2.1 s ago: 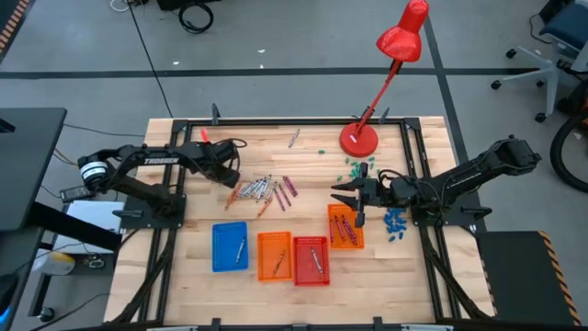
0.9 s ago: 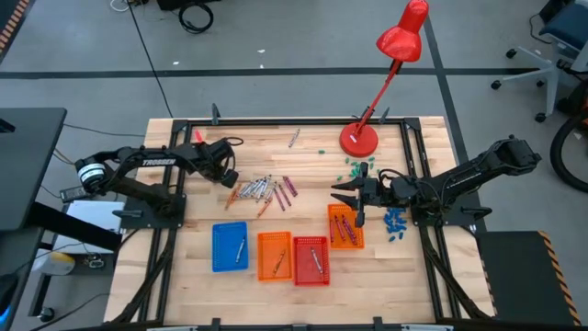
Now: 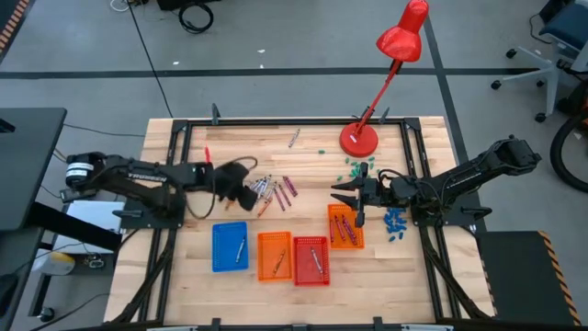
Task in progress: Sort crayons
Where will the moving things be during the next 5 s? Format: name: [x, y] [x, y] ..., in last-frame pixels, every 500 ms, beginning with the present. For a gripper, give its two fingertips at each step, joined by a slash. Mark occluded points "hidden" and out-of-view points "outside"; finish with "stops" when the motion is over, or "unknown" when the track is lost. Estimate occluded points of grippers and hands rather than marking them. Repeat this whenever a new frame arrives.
orange crayon: hidden hidden [266, 223] hidden hidden [281, 257] stops
robot's left gripper: [255, 196]/[256, 196] [260, 212]/[261, 213] [273, 238]/[273, 239] [279, 250]/[280, 251] [267, 242]/[273, 248] [240, 200]/[247, 207] [225, 192]/[230, 197] stops

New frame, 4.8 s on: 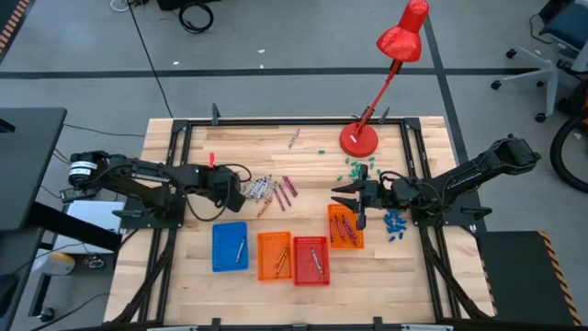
robot's left gripper: [226, 194]/[231, 197] [230, 195]/[235, 197] [227, 197]/[232, 199] [228, 198]/[229, 199] [243, 193]/[244, 194] [264, 220]/[265, 221] [274, 239]/[275, 240] [274, 246]/[277, 249] [252, 222]/[257, 229] [238, 201]/[244, 207] [234, 197]/[239, 202]

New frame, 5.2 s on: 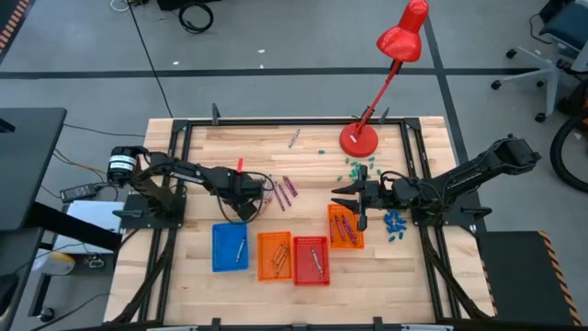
orange crayon: hidden hidden hidden [266, 225] hidden hidden hidden hidden [273, 246] stops
orange crayon: [265, 208] [268, 212] [274, 218] [279, 226] [282, 229] stops
robot's left gripper: [234, 197]/[239, 202] [236, 201]/[236, 201] [240, 195]/[241, 196] [260, 227]/[261, 228] [264, 252]/[265, 253] [270, 255]/[271, 256] [265, 248]/[271, 254] [255, 215]/[261, 221] [260, 180]/[263, 187] [250, 174]/[252, 181] [257, 179]/[260, 186]
robot's right gripper: [331, 199]/[331, 192] [331, 199]/[331, 192] [331, 199]/[331, 192] [331, 199]/[331, 192] [331, 199]/[332, 192] [331, 199]/[332, 192] [331, 199]/[332, 192] [331, 199]/[332, 192] [331, 201]/[331, 194] [331, 182]/[333, 175] [317, 183]/[318, 177]

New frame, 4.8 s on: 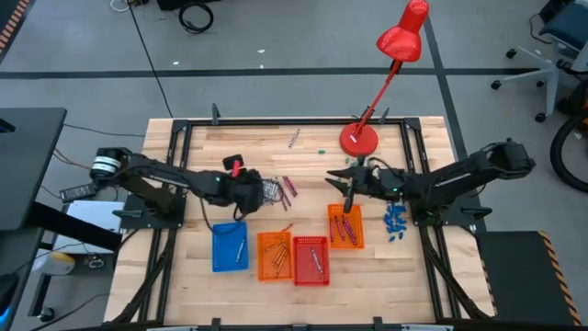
blue-gray crayon: hidden hidden hidden hidden hidden hidden hidden hidden [231, 234] [233, 243] [234, 252]
robot's left gripper: [251, 173]/[253, 180] [260, 174]/[263, 179] [262, 180]/[265, 186] [257, 189]/[262, 194] [254, 191]/[259, 195] [247, 193]/[247, 193] [251, 191]/[252, 192] [255, 202]/[256, 203] [233, 236]/[234, 236] [224, 234]/[226, 235] [230, 220]/[236, 224]
robot's right gripper: [325, 179]/[327, 172] [305, 189]/[307, 183] [295, 190]/[297, 184] [298, 195]/[299, 189] [298, 198]/[299, 191] [298, 198]/[299, 192] [300, 197]/[301, 191] stops

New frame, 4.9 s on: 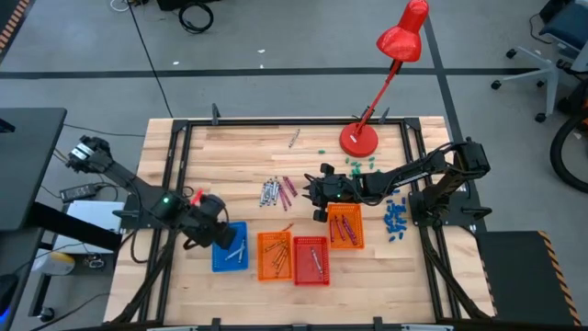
robot's left gripper: [227, 229]/[232, 232] [243, 199]/[249, 203] [258, 190]/[264, 195] [262, 188]/[267, 193] [256, 191]/[261, 196] [250, 193]/[252, 195] [251, 191]/[252, 193] stops

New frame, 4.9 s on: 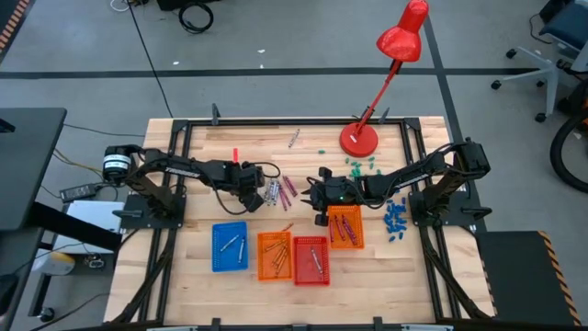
robot's left gripper: [250, 188]/[251, 189] [251, 188]/[252, 190] [247, 192]/[248, 194] [247, 199]/[248, 201] [248, 195]/[249, 197] [246, 198]/[248, 204] [247, 200]/[247, 202] [250, 199]/[251, 200] [254, 196]/[254, 197] [239, 224]/[240, 226] [229, 236]/[230, 237]

